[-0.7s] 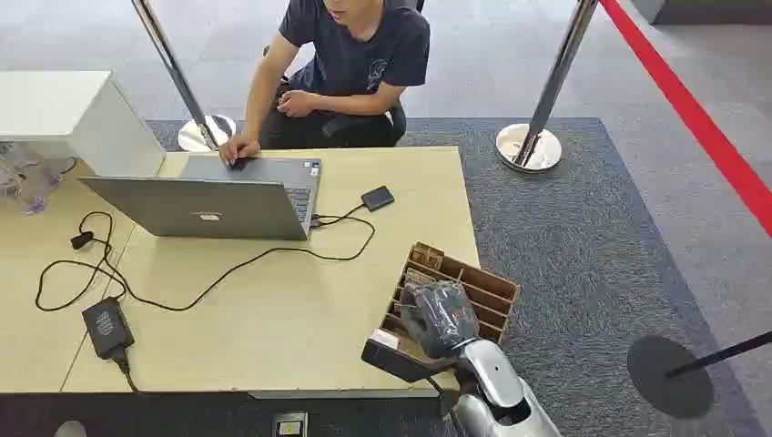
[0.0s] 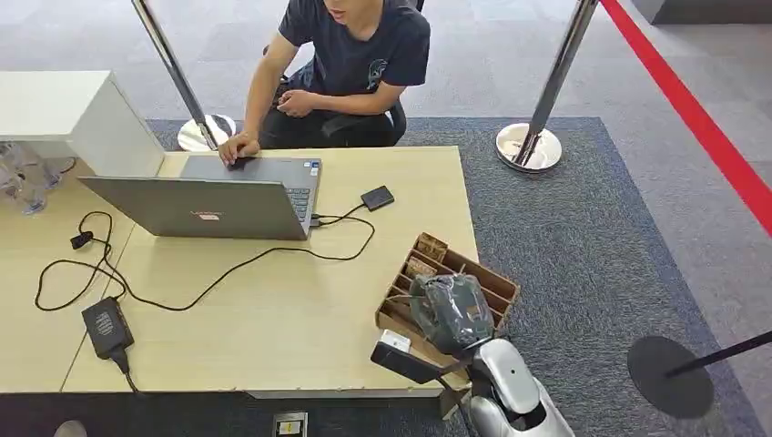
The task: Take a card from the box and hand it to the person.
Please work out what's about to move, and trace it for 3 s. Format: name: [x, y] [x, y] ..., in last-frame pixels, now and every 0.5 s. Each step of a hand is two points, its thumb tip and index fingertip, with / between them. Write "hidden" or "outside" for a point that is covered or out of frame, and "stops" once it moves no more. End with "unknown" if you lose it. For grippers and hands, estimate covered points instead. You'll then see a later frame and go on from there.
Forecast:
yellow printed card: [421, 272] [416, 272] [429, 242] [442, 212] [448, 176] [439, 173] [423, 173]
robot hand: [414, 299]/[417, 280] [432, 281]/[434, 267] [446, 254]/[448, 240] [460, 226]/[462, 214] [465, 188]/[467, 176] [454, 182]/[456, 170] [439, 179]/[442, 165]
human hand (person's right) on the left: [240, 155]/[232, 163] [240, 155]/[232, 163] [280, 138]/[273, 147] [321, 122]/[314, 130] [402, 142]/[417, 174] [436, 158]/[435, 179] [426, 169]/[425, 179]

